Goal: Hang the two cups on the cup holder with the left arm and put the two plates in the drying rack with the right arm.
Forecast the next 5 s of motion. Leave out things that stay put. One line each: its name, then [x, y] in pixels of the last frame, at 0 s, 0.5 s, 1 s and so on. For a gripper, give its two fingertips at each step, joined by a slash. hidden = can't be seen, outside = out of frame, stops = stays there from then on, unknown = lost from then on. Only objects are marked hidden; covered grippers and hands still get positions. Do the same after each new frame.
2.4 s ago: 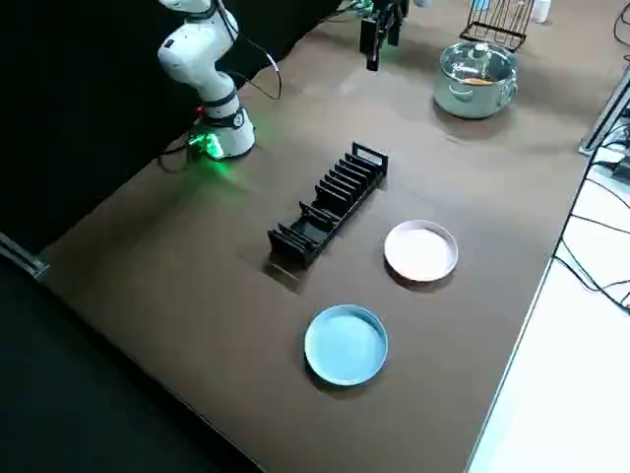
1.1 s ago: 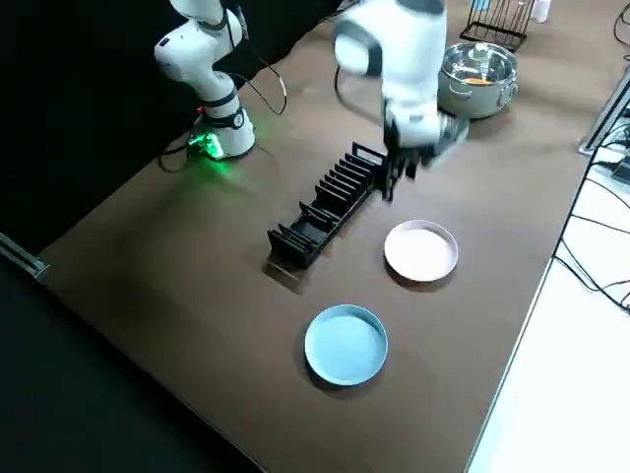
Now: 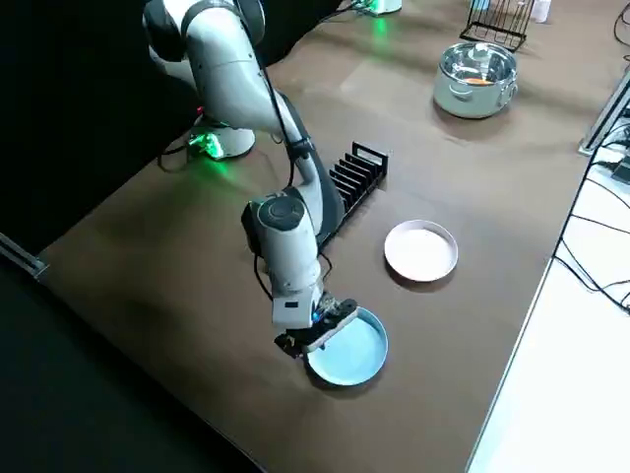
light blue plate: [345, 345] [345, 345] [345, 345] [349, 337] [353, 328] [355, 307] [347, 239] [330, 214] [308, 219] stops
light blue cup: [480, 2] [480, 2] [480, 2] hidden hidden hidden hidden hidden hidden hidden [507, 0]
robot's right gripper: [306, 361]/[322, 347] [307, 363]/[321, 352] [304, 364]/[317, 353] [300, 365]/[313, 355] [317, 359]/[319, 357] [336, 340]/[337, 338] [351, 266]/[351, 265] [340, 217]/[341, 216] [308, 228]/[308, 227] stops

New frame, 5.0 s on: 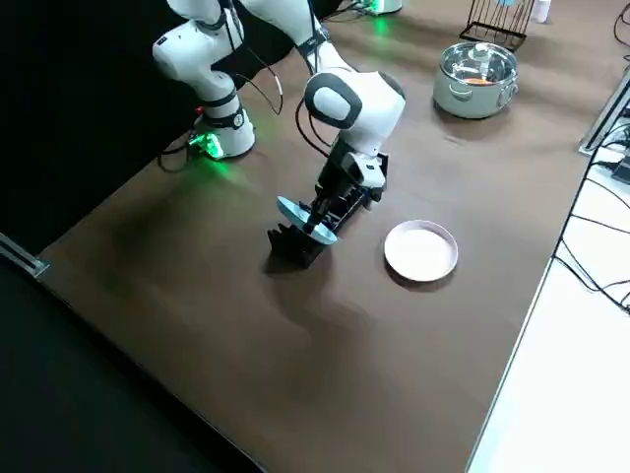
pale pink plate: [421, 250] [421, 250] [421, 250] [421, 250] [421, 250] [421, 250] [409, 230] [395, 208] [382, 186] [337, 201] [331, 199]
robot's left gripper: outside outside outside outside [543, 5]/outside [538, 8]/outside [534, 14]/[536, 3] [534, 14]/[536, 5] [536, 13]/[538, 4] [538, 14]/[540, 6] [548, 9]/[548, 2]
robot's right gripper: [308, 230]/[309, 230] [315, 228]/[318, 219] [352, 218]/[356, 210] [396, 241]/[408, 231] [385, 269]/[399, 261] [390, 272]/[401, 266] [397, 263]/[398, 262] [397, 225]/[398, 225] [368, 199]/[369, 199] [332, 211]/[332, 210] [329, 191]/[329, 191]

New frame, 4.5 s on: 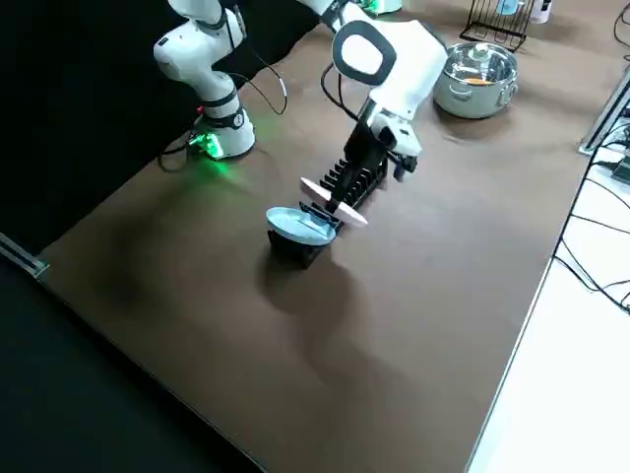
pale pink plate: [334, 202] [331, 199] [328, 196] [325, 194] [322, 199] [319, 204] stops
robot's left gripper: [538, 14]/[540, 6] [549, 8]/[548, 1] outside outside outside outside outside [530, 5]/outside [536, 3]/outside outside outside
robot's right gripper: [331, 209]/[331, 209] [329, 191]/[329, 191] [325, 193]/[325, 193] [330, 193]/[330, 193] [330, 197]/[330, 196] [338, 197]/[339, 194] [358, 169]/[361, 164] [393, 101]/[401, 91] [394, 48]/[409, 28] [392, 52]/[408, 31] [382, 45]/[399, 25]

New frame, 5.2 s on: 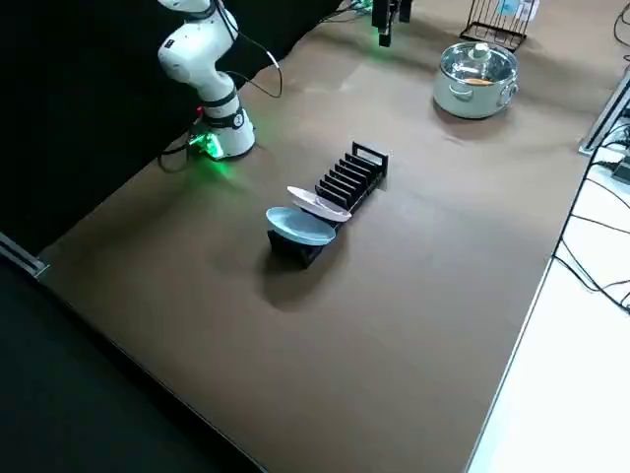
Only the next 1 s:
robot's right gripper: [385, 47]/[402, 26] [373, 51]/[389, 30] [373, 47]/[390, 26]

